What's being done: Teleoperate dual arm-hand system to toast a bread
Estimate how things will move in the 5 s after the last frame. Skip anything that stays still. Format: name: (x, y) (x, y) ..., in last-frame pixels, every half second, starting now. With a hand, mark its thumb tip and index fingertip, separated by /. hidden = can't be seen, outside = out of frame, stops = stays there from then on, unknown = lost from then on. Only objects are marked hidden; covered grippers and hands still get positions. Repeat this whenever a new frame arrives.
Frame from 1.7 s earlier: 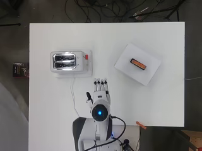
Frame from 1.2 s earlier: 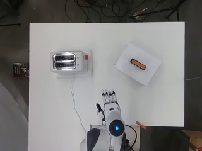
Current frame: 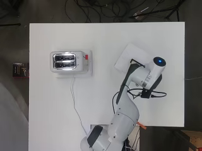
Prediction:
slice of bread: hidden hidden hidden hidden hidden (96, 52) hidden (63, 64) hidden hidden hidden
five-fingered robot hand: (135, 77)/(140, 67) (135, 73)/(140, 64) (135, 69)/(139, 61) (136, 65)/(140, 59) (128, 62)/(132, 55) (89, 58)/(91, 50) (67, 64)/(69, 57) (62, 65)/(64, 58) (62, 61)/(64, 54) stops

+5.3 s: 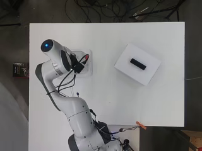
five-fingered robot hand: (63, 61)/(65, 55) (65, 62)/(71, 47) (82, 64)/(89, 45) (93, 61)/(96, 41) (91, 62)/(93, 46) (92, 63)/(94, 50) (93, 64)/(94, 52) (92, 64)/(94, 49) (88, 64)/(89, 50) (90, 63)/(91, 52) (81, 64)/(88, 50)

